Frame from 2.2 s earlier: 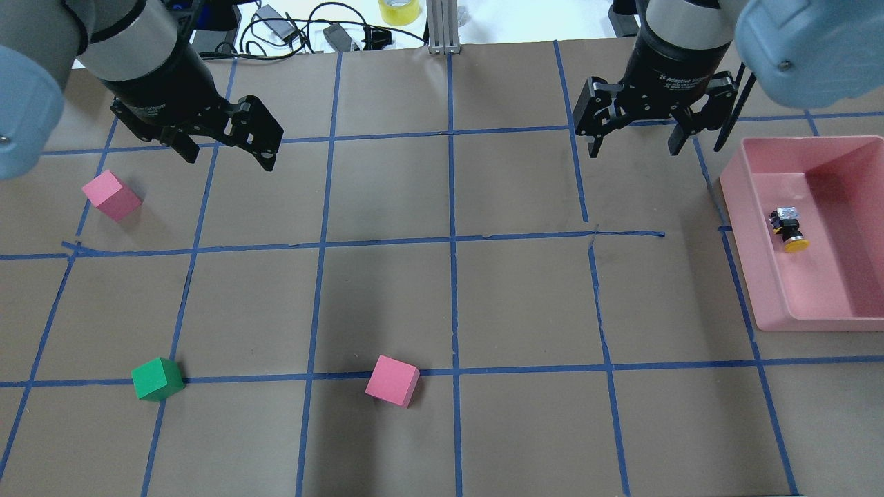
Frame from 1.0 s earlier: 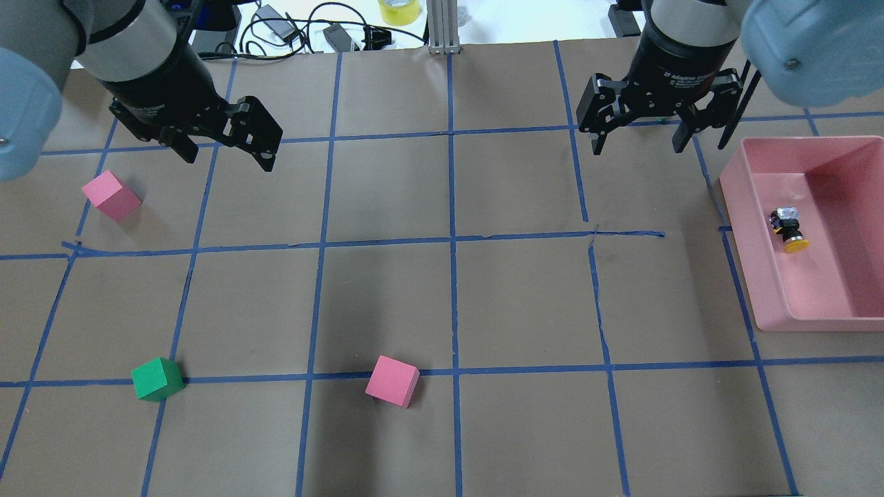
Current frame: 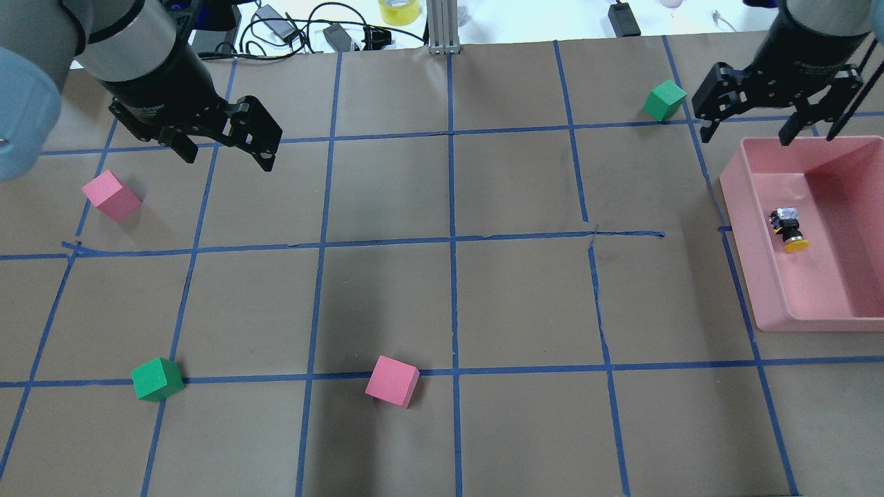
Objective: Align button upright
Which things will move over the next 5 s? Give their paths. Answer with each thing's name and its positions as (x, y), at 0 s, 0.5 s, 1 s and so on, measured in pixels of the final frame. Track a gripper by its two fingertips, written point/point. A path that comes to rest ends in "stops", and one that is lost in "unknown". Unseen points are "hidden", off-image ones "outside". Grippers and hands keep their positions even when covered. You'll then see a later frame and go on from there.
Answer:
robot's right gripper: (705, 139)/(777, 142) (778, 151)/(844, 156) (795, 169)/(856, 175) (793, 188)/(852, 192) (791, 225)/(848, 230) (796, 238)/(853, 241) (795, 252)/(849, 256) (798, 255)/(846, 259) (802, 249)/(857, 248) (808, 245)/(860, 238) (807, 247)/(858, 239)

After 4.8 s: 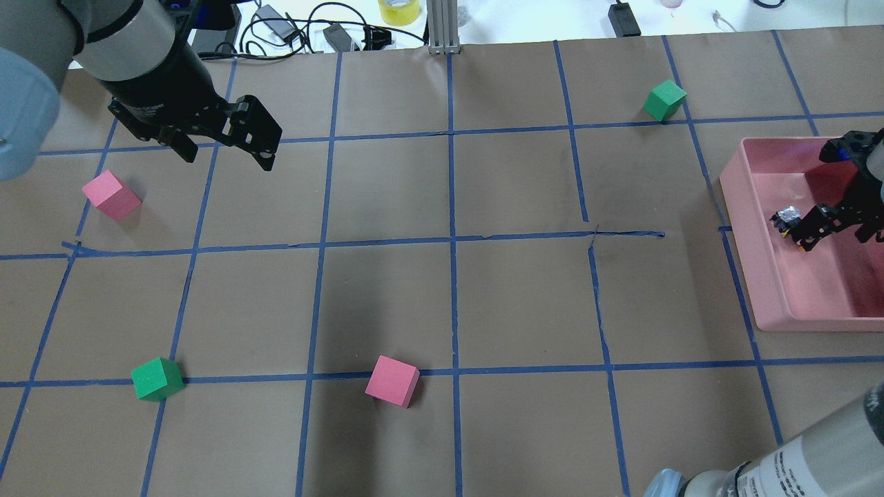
robot's right gripper: (807, 246)/(858, 239) (811, 245)/(860, 235) (808, 227)/(861, 220) (801, 214)/(855, 213) (802, 216)/(853, 211) (806, 214)/(850, 196) (806, 212)/(846, 190) (804, 211)/(845, 190) (781, 204)/(827, 191) stops

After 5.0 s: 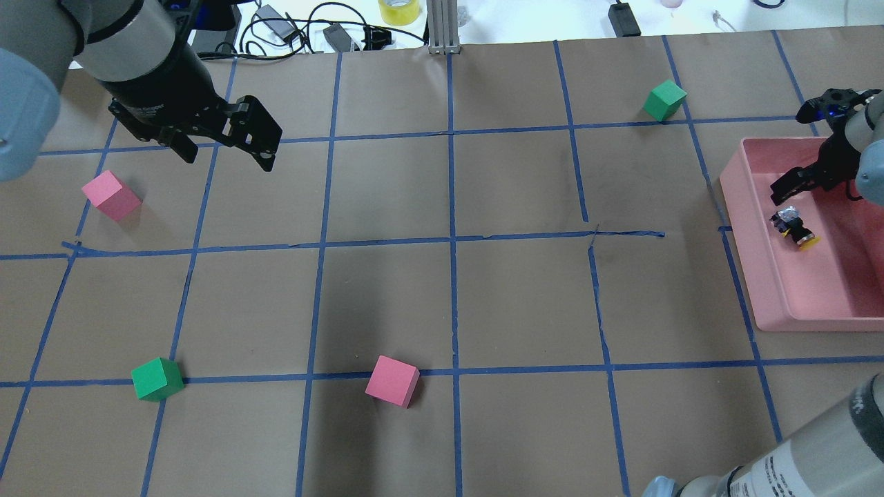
black push button with yellow cap: (794, 228) (794, 228) (794, 228) (794, 228) (794, 228) (794, 228) (796, 229) (802, 226) (817, 199) (812, 149) (723, 117)
robot's right gripper: (776, 200)/(823, 187) (779, 212)/(826, 199) (784, 235)/(831, 222) (787, 241)/(834, 227) (787, 242)/(834, 227) (782, 244)/(828, 230) (780, 248)/(822, 235) (798, 244)/(817, 239) (808, 221)/(830, 215) (815, 164)/(839, 158) (706, 136)/(730, 132)

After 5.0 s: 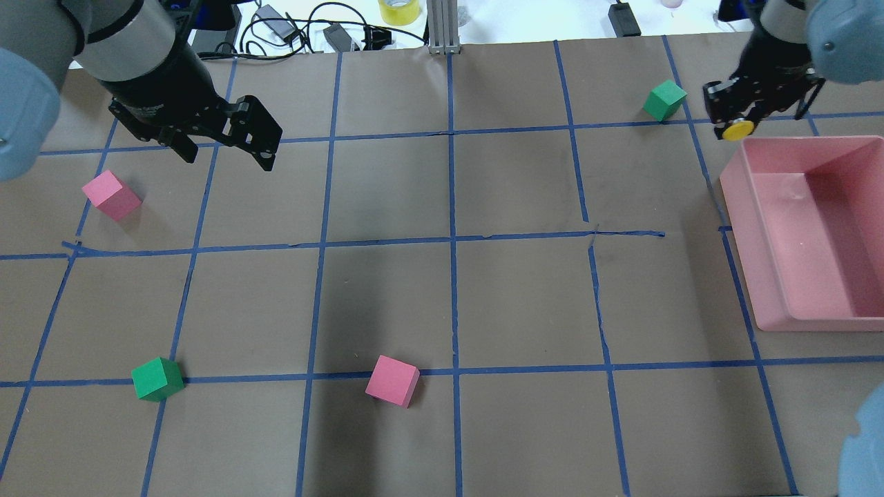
black push button with yellow cap: (732, 116) (576, 137) (506, 163) (440, 238) (431, 248) stops
robot's left gripper: (196, 158)/(268, 164) (196, 158)/(268, 164) (196, 158)/(268, 164) (197, 160)/(269, 166) (200, 167)/(271, 173) (211, 185)/(281, 188) (251, 195)/(317, 194) (322, 219)/(382, 217) (370, 250)/(423, 250) (393, 262)/(442, 262) (408, 261)/(451, 262)
robot's right gripper: (715, 136)/(739, 132) (561, 152)/(583, 151) (493, 175)/(513, 175) (461, 197)/(469, 197) (447, 204)/(447, 204) (462, 190)/(486, 187) (524, 163)/(579, 159) (570, 156)/(631, 147) (621, 147)/(685, 134) (625, 140)/(693, 128) (646, 145)/(718, 130)

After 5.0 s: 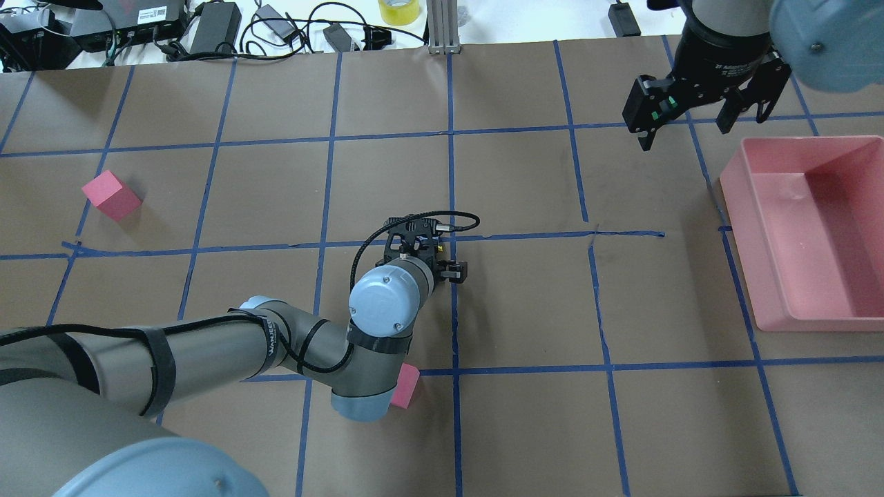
black push button with yellow cap: (430, 248) (432, 248) (435, 243) (442, 236) (451, 229) (458, 218) (446, 208) (446, 215) (456, 224) stops
robot's left gripper: (407, 261)/(451, 262) (418, 257)/(450, 258) (425, 250)/(445, 251) (420, 233)/(441, 233) (421, 236)/(442, 226) (459, 235)/(470, 216) (451, 216)/(459, 196) (451, 224)/(459, 204) (449, 229)/(458, 207) (417, 223)/(440, 180) (368, 198)/(410, 165)
robot's right gripper: (645, 145)/(717, 130) (638, 139)/(712, 126) (627, 138)/(700, 127) (628, 136)/(702, 125) (631, 145)/(705, 134) (628, 146)/(703, 136) (627, 149)/(702, 142) stops

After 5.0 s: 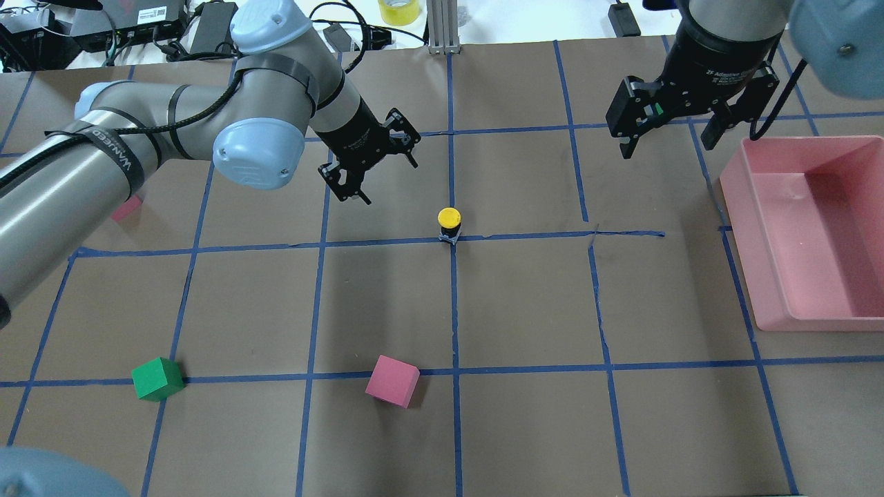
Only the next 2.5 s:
robot's left gripper: (371, 199)/(412, 165) (313, 176)/(373, 165) (262, 139)/(331, 135) (228, 130)/(299, 123) (211, 133)/(282, 125) (201, 131)/(272, 124)

